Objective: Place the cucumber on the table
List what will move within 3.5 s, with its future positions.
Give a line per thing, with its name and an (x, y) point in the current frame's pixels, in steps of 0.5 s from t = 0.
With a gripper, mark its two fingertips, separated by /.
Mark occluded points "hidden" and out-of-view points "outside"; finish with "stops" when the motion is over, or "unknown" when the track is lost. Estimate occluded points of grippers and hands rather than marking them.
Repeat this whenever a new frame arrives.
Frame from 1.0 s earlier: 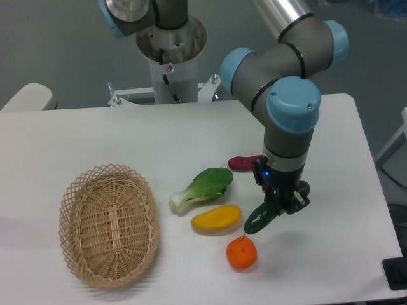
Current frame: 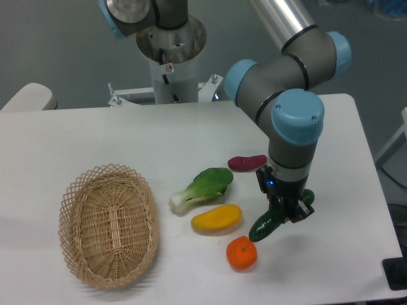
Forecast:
green cucumber: (280, 215) (294, 224) (299, 224) (296, 219) stops
gripper: (281, 215)/(277, 211) (294, 223)/(291, 220) (301, 224)/(298, 220) (298, 217)/(294, 213) (298, 219)/(292, 212) (314, 231)/(293, 207) (325, 237)/(299, 210) (344, 241)/(315, 212)

